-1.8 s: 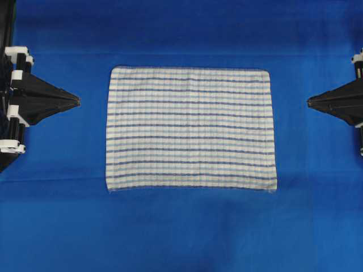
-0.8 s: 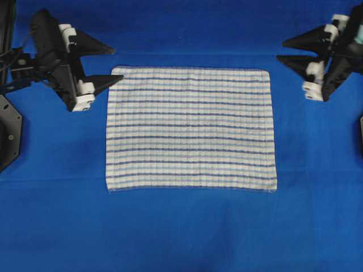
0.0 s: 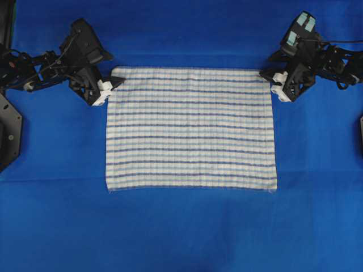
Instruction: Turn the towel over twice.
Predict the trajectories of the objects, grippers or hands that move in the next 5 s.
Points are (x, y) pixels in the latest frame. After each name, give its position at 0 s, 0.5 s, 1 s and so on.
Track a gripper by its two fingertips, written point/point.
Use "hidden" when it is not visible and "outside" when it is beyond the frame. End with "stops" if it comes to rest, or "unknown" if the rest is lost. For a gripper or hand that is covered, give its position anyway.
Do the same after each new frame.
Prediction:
blue-striped white towel: (191, 128) (191, 127) (191, 117) (193, 77) (197, 27) (200, 25) (201, 63) (198, 91) (195, 108) (195, 113) (195, 115)
robot's left gripper: (114, 53)/(128, 80) (116, 71)/(117, 74) (119, 64)/(120, 67) (122, 10)/(124, 13) outside outside (123, 71)/(123, 75) (121, 131)/(121, 135) (122, 159)/(122, 162) (122, 157)/(121, 167) (125, 143)/(122, 178)
robot's right gripper: (260, 79)/(274, 55) (264, 73)/(270, 63) (265, 70)/(271, 60) (273, 20)/(281, 9) outside outside (289, 61)/(294, 47) (280, 119)/(283, 105) (275, 159)/(277, 145) (273, 164)/(275, 151) (264, 175)/(267, 142)

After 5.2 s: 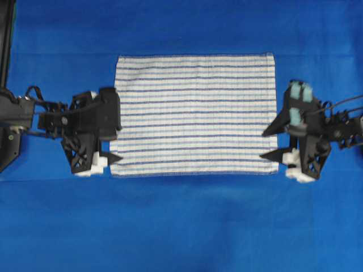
blue-striped white towel: (195, 115) (195, 115) (195, 115) (195, 115) (195, 115) (194, 114) (194, 110) (195, 79) (203, 36) (201, 14) (196, 46)
robot's left gripper: (126, 128)/(126, 164) (126, 82)/(130, 119) (123, 68)/(127, 107) (120, 45)/(130, 79) (119, 42)/(132, 71) (120, 54)/(126, 66) (123, 55)/(125, 58) (120, 17)/(122, 21) outside outside (110, 54)/(111, 58)
robot's right gripper: (261, 164)/(265, 130) (268, 112)/(276, 76) (273, 91)/(284, 57) (271, 66)/(288, 40) (264, 66)/(281, 44) (259, 68)/(274, 48) (265, 63)/(272, 54) (273, 35)/(281, 26) outside outside (284, 54)/(292, 40)

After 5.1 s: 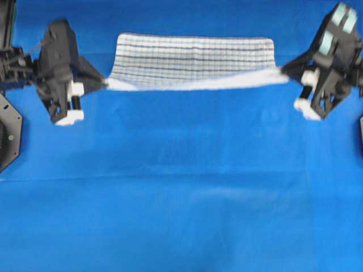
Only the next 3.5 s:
blue-striped white towel: (194, 66) (191, 94) (190, 112) (191, 117) stops
robot's left gripper: (111, 77)/(111, 81) (113, 130)/(114, 134) (117, 155)/(117, 159) (119, 162)/(118, 169) (121, 144)/(118, 179) (113, 102)/(111, 141) (68, 64)/(69, 108) (40, 66)/(43, 105)
robot's right gripper: (280, 75)/(287, 62) (269, 133)/(273, 120) (266, 164)/(269, 152) (267, 169)/(270, 156) (265, 166)/(274, 134) (279, 134)/(288, 96) (324, 101)/(335, 58) (334, 109)/(342, 70)

